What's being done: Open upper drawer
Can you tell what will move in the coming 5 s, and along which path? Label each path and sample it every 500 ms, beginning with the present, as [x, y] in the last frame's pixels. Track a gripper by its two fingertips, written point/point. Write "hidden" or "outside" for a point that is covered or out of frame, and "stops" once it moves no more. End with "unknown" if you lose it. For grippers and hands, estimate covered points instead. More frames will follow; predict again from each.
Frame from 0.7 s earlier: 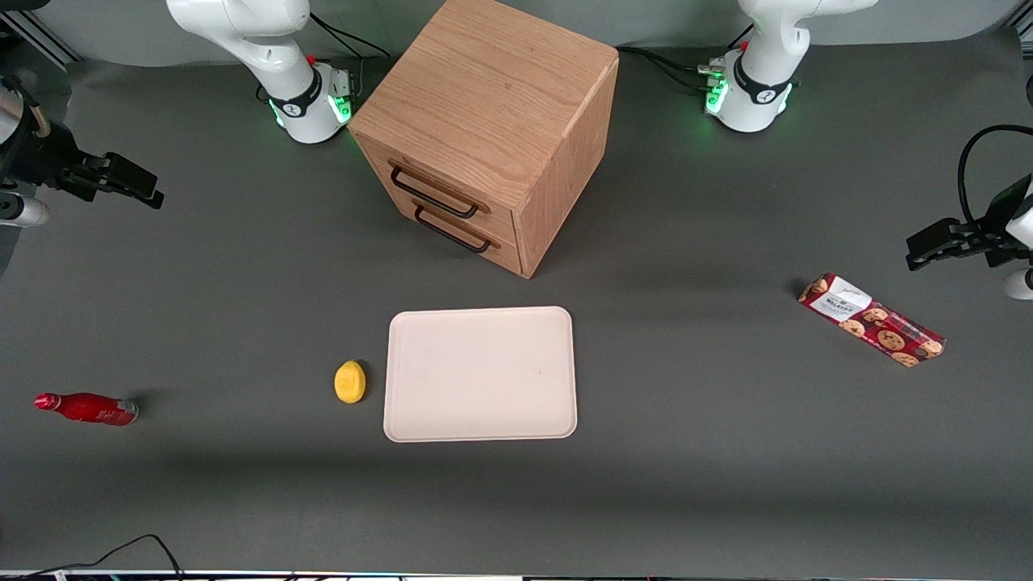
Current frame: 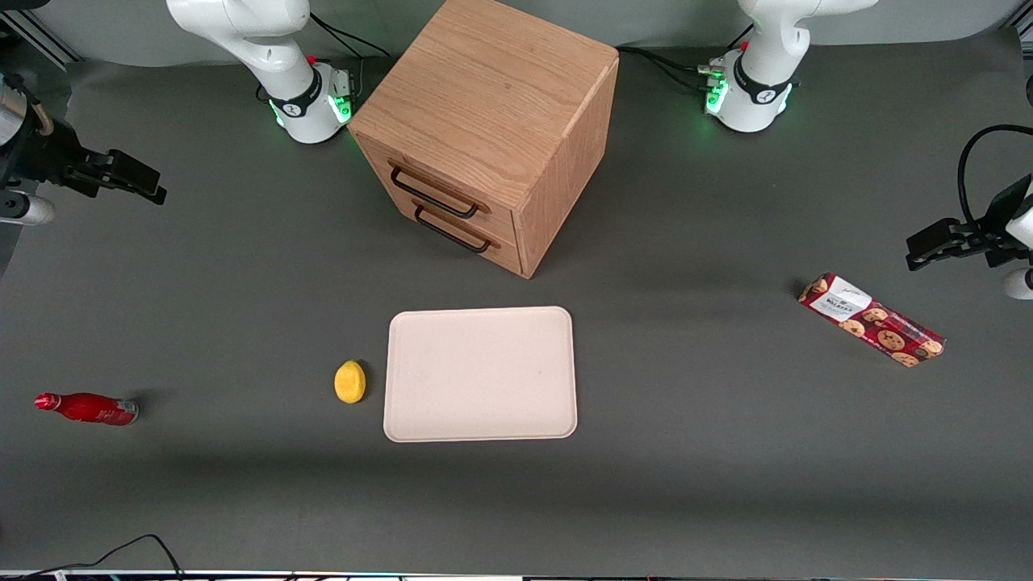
gripper: [101, 192]/[162, 198] [173, 181]/[234, 159] [274, 207]/[311, 156] [345, 237]/[370, 186] [375, 246]/[401, 201] [394, 236]/[424, 199] [398, 225]/[429, 189] [405, 220]/[435, 184] [408, 224]/[437, 187] [409, 233]/[437, 194] [405, 238]/[433, 199]

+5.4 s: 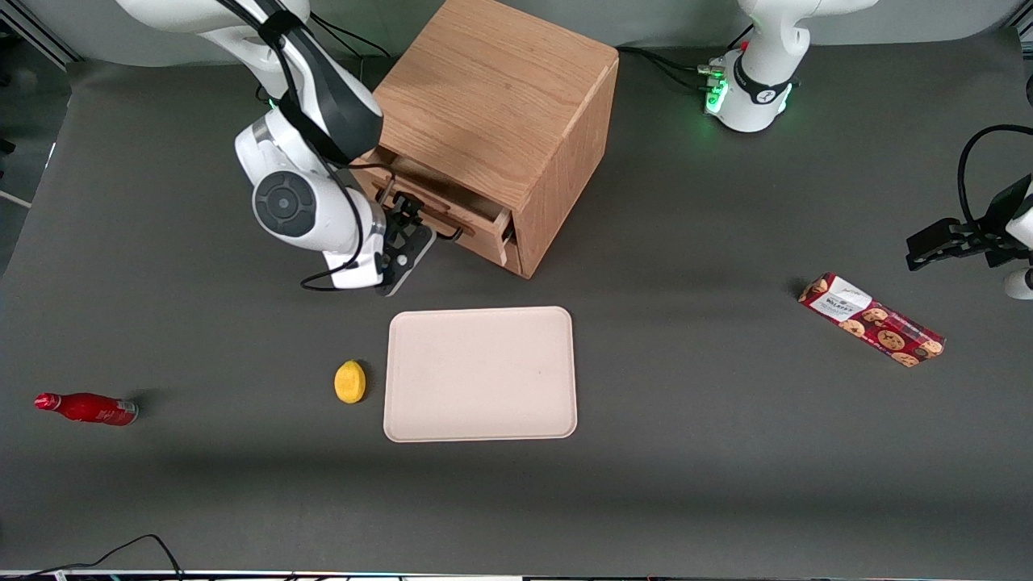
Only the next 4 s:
upper wooden drawer: [467, 153] [447, 183] [430, 206] [418, 227] [409, 238] [403, 247] stops
gripper: [387, 259]/[417, 220] [360, 290]/[391, 251] [339, 317]/[370, 276] [331, 344]/[361, 301] [333, 363]/[361, 319] [314, 380]/[342, 335] [288, 363]/[320, 317] [216, 261]/[277, 238] [136, 185]/[205, 183]

